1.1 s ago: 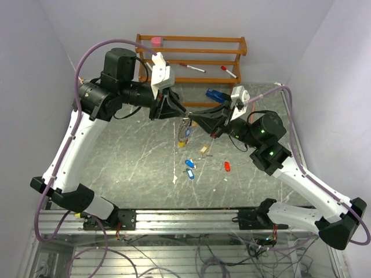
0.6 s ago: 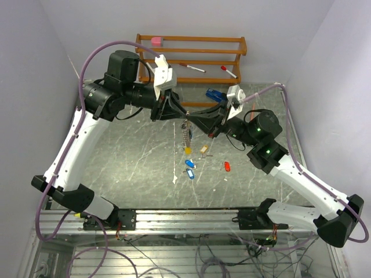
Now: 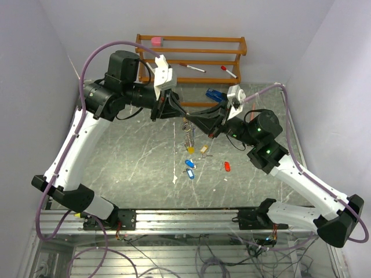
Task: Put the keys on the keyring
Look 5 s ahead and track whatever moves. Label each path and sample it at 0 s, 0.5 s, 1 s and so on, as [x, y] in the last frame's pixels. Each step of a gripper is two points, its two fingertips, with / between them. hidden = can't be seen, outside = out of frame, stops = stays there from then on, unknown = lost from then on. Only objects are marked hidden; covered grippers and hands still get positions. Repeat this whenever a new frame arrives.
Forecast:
large keyring with tagged keys: [188, 135] [186, 135] [174, 138] [166, 142] [169, 146] [171, 156] [175, 170] stops
key with yellow tag: [185, 119] [187, 119] [180, 125] [169, 132] [162, 143] [164, 155] stops
robot's left gripper: [186, 114]/[186, 114] [185, 116]/[185, 116] [176, 120]/[176, 120] [160, 124]/[160, 124] [170, 138]/[170, 138] [179, 143]/[179, 146] [178, 132]/[180, 138] [134, 121]/[141, 125] [118, 135]/[136, 140] stops
robot's right gripper: [186, 115]/[187, 115] [188, 117]/[190, 113] [193, 119]/[206, 101] [198, 122]/[217, 116] [205, 124]/[224, 121] [205, 127]/[225, 126] [203, 131]/[223, 129] [226, 133]/[246, 136] [248, 145]/[268, 149] [251, 152]/[271, 155] [258, 151]/[277, 158]

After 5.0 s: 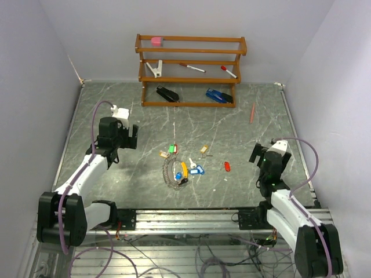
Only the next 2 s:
robot's right gripper: [258, 151]/[278, 158] [253, 151]/[273, 155] [248, 150]/[268, 150] stops

